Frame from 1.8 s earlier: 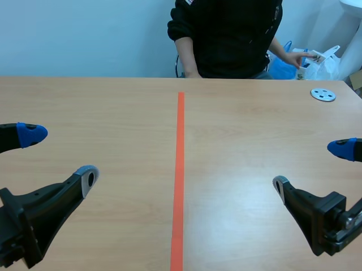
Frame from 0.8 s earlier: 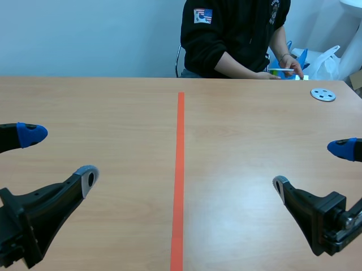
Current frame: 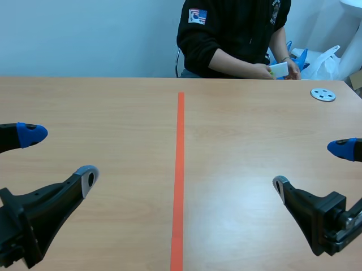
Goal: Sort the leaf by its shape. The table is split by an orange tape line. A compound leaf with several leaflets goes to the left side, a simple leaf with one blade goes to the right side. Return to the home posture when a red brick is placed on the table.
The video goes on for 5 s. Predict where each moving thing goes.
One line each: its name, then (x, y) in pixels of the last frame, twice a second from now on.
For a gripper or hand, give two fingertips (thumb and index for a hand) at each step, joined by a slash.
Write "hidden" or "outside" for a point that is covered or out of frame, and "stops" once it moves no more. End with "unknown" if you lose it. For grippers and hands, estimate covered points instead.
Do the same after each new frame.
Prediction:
white card with compound leaf on green brick: (278, 71) (287, 23) (184, 147) (180, 165) (179, 168) (179, 168) (179, 168) (178, 168) (184, 150) (212, 124) (292, 109)
hand on the left: (271, 69)/(276, 78) (282, 33)/(286, 41) (186, 146)/(170, 155) (191, 165)/(166, 172) (213, 128)/(163, 140) outside outside outside outside outside outside
robot's right gripper: (281, 179)/(332, 149) (281, 179)/(332, 149) (281, 179)/(332, 149) (281, 179)/(332, 149) (274, 153)/(323, 124) (221, 177)/(257, 148) (173, 180)/(205, 152) (170, 175)/(185, 162) (177, 169)/(179, 167) (212, 118)/(214, 117) (318, 98)/(321, 98)

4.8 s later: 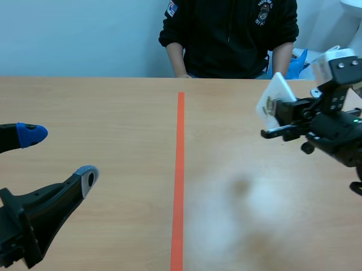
white card with compound leaf on green brick: (276, 103) (316, 116) (316, 132) (312, 135) stops
white card with lobed oak leaf: hidden hidden hidden hidden hidden hidden hidden (176, 173) (180, 190) stops
hand on the left: outside outside outside outside outside outside outside (186, 165)/(161, 172) (198, 167)/(161, 179) (208, 145)/(158, 155) outside
robot's right gripper: (281, 102)/(284, 101) (318, 115)/(320, 115) (317, 129)/(320, 130) (309, 125)/(332, 128) (313, 79)/(357, 80) (283, 113)/(328, 103) (265, 142)/(318, 125) (264, 145)/(317, 128) (264, 145)/(317, 128) (264, 148)/(317, 130) (269, 162)/(315, 131)

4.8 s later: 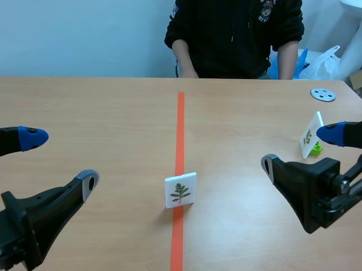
white card with lobed oak leaf: (180, 190) (180, 190) (180, 190) (180, 190) (180, 190) (179, 191) (191, 183) (254, 142) (306, 128) (325, 140) (318, 151)
hand on the right: outside outside outside outside outside (304, 67)/(310, 65) (288, 80)/(294, 80) (297, 77)/(302, 76) (305, 77)/(312, 76) (308, 75)/(316, 75) (275, 80)/(282, 82)
robot's right gripper: (268, 159)/(319, 134) (252, 174)/(289, 142) (207, 204)/(232, 164) (168, 209)/(192, 169) (168, 204)/(185, 178) (175, 198)/(182, 187) (179, 192)/(181, 189) (230, 129)/(233, 128) (326, 119)/(329, 118) (324, 139)/(327, 139) (313, 153)/(315, 153)

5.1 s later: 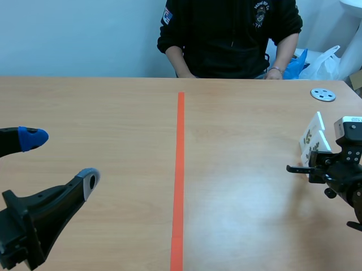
white card with maple leaf: hidden hidden hidden hidden hidden (182, 134) (174, 171) (175, 178) stops
hand on the left: outside (201, 79)/(195, 82) (199, 80)/(193, 82) outside outside (187, 134)/(171, 145) (188, 169)/(160, 177) (192, 178)/(156, 185) outside outside outside
hand on the right: (268, 82)/(274, 85) (222, 80)/(217, 78) (218, 80)/(213, 78) outside outside outside outside outside outside outside outside
robot's left gripper: (47, 140)/(92, 170) (47, 140)/(92, 170) (47, 140)/(92, 169) (46, 139)/(92, 168) (46, 139)/(92, 168) (46, 139)/(92, 168) (47, 139)/(92, 169) (54, 138)/(97, 170) (71, 155)/(104, 181) (115, 163)/(139, 196) (151, 166)/(172, 201)
robot's right gripper: (314, 153)/(318, 154) (298, 143)/(334, 146) (299, 117)/(349, 110) (287, 132)/(338, 112) (284, 139)/(335, 118) (284, 139)/(335, 118) (284, 139)/(335, 118) (284, 139)/(335, 118) (284, 141)/(336, 120) stops

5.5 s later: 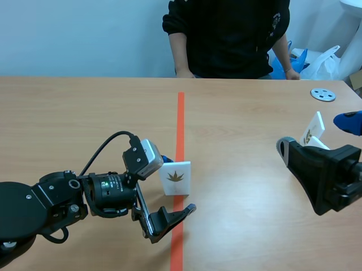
white card with maple leaf: (175, 178) (175, 178) (179, 180) (183, 175) (144, 155) (93, 133) (57, 132) (46, 145) stops
hand on the right: (290, 82)/(298, 82) outside outside outside outside outside (297, 78)/(307, 78) outside (240, 81)/(235, 80) (236, 81)/(230, 80) (235, 81)/(228, 80)
robot's left gripper: (171, 166)/(192, 203) (167, 169)/(184, 198) (173, 174)/(177, 179) (184, 175)/(185, 176) (143, 127)/(143, 127) (75, 111)/(76, 111) (56, 132)/(57, 132) (44, 147)/(46, 147) (31, 140)/(65, 136) (18, 98)/(61, 100) (70, 106)/(113, 126)

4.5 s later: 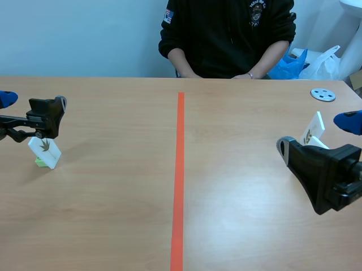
white card with ginkgo leaf: hidden hidden (212, 48) (192, 118) (176, 174) stops
hand on the left: outside outside (205, 53)/(204, 58) (204, 123)/(168, 123) (205, 161)/(149, 161) (215, 89)/(182, 102) outside outside outside outside outside
robot's left gripper: (18, 98)/(61, 100) (70, 106)/(113, 126) (87, 134)/(129, 152) (91, 133)/(131, 153) (91, 133)/(131, 153) (93, 145)/(133, 173) (88, 170)/(122, 195) (114, 153)/(146, 179) (141, 159)/(167, 189) (167, 157)/(191, 189) (177, 170)/(182, 177)

